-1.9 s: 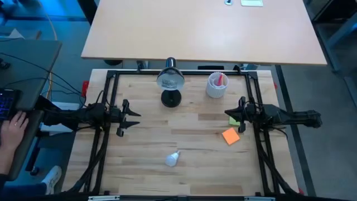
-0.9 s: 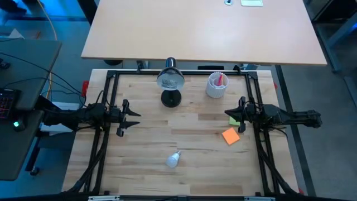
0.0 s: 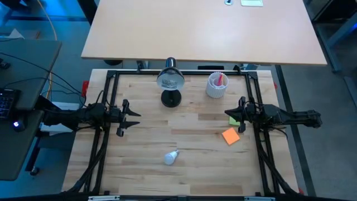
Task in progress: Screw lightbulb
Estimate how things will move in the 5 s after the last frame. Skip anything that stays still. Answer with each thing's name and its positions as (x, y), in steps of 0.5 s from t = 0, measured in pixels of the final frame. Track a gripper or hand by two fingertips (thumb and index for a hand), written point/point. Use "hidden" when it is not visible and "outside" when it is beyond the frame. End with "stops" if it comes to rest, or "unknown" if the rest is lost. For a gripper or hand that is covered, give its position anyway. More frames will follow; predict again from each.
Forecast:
human hand: outside outside outside outside outside outside outside outside (25, 123)/(8, 119) (27, 116)/(14, 112) (27, 116)/(15, 112)
robot's right gripper: (224, 112)/(224, 112) (224, 112)/(224, 112) (225, 110)/(225, 110) (230, 106)/(230, 106) (240, 103)/(240, 103) (230, 100)/(230, 100) (213, 104)/(213, 104) (195, 100)/(195, 99) (191, 96)/(193, 95) (185, 100)/(186, 99) (182, 97)/(184, 95)

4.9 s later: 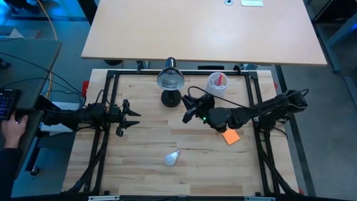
white light bulb: (172, 159) (173, 159) (173, 160) (172, 159) (172, 158) hidden (173, 160) hidden hidden (185, 157) (180, 159)
human hand: (27, 116)/(14, 112) (30, 117)/(15, 111) (30, 121)/(14, 115) (16, 180)/(2, 168) outside outside outside outside outside outside outside
robot's right gripper: (182, 97)/(184, 96) (182, 96)/(184, 95) (181, 99)/(184, 97) (177, 124)/(179, 121) (168, 156)/(169, 148) (159, 163)/(160, 154) (159, 168)/(160, 160) (178, 177)/(177, 168) (193, 184)/(193, 175) (206, 166)/(209, 157) (201, 177)/(202, 168)

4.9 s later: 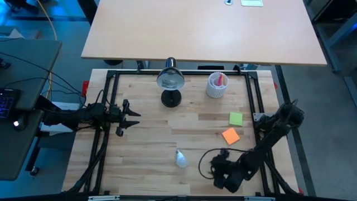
white light bulb: (181, 159) (178, 160) (179, 158) (182, 154) (186, 147) (190, 141) (192, 135) (192, 133) (190, 132) (188, 131) (185, 134)
robot's right gripper: (206, 172)/(208, 163) (186, 181)/(187, 172) (185, 171)/(188, 161) (180, 167)/(186, 157) (177, 154)/(184, 145) (187, 146)/(195, 139) (199, 145)/(205, 136) (199, 139)/(203, 131) (195, 138)/(198, 128) (190, 137)/(191, 127) (185, 139)/(184, 128)

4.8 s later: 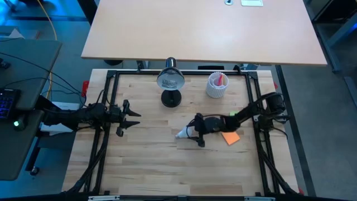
white light bulb: (185, 133) (185, 135) (185, 136) (179, 131) (179, 127) (184, 126) (187, 127) (188, 129) (194, 128) (199, 128) (199, 129)
robot's right gripper: (187, 138)/(186, 127) (185, 141)/(183, 130) (181, 143)/(179, 134) (173, 138)/(173, 131) (175, 126)/(176, 118) (181, 129)/(184, 122) (184, 131)/(187, 124) (186, 133)/(188, 124) (188, 133)/(190, 124) (195, 131)/(198, 122) (192, 131)/(194, 122)

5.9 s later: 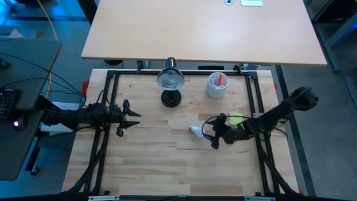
robot's right gripper: (203, 133)/(206, 123) (204, 134)/(208, 125) (199, 134)/(201, 124) (196, 133)/(199, 124) (194, 134)/(196, 125) (193, 134)/(195, 126) (193, 133)/(196, 125) (194, 134)/(197, 125) stops

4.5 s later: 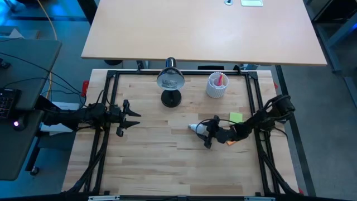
white light bulb: (199, 128) (195, 127) (190, 126) (185, 132) (183, 146) (182, 136) (181, 126) (187, 117) (193, 103) (193, 108) (192, 111)
robot's left gripper: (141, 116)/(140, 122) (141, 116)/(140, 122) (141, 116)/(140, 122) (141, 116)/(140, 122) (141, 116)/(140, 122) (130, 106)/(129, 113) (137, 93)/(140, 98) (141, 91)/(145, 95) (151, 87)/(155, 93) (166, 78)/(168, 85) (174, 84)/(175, 91)
robot's right gripper: (197, 133)/(200, 124) (195, 133)/(198, 124) (189, 131)/(193, 121) (186, 137)/(192, 126) (182, 151)/(188, 140) (179, 145)/(184, 134) (182, 132)/(185, 122) (188, 122)/(191, 112) (192, 109)/(195, 98) (192, 112)/(195, 101) (193, 118)/(197, 107)

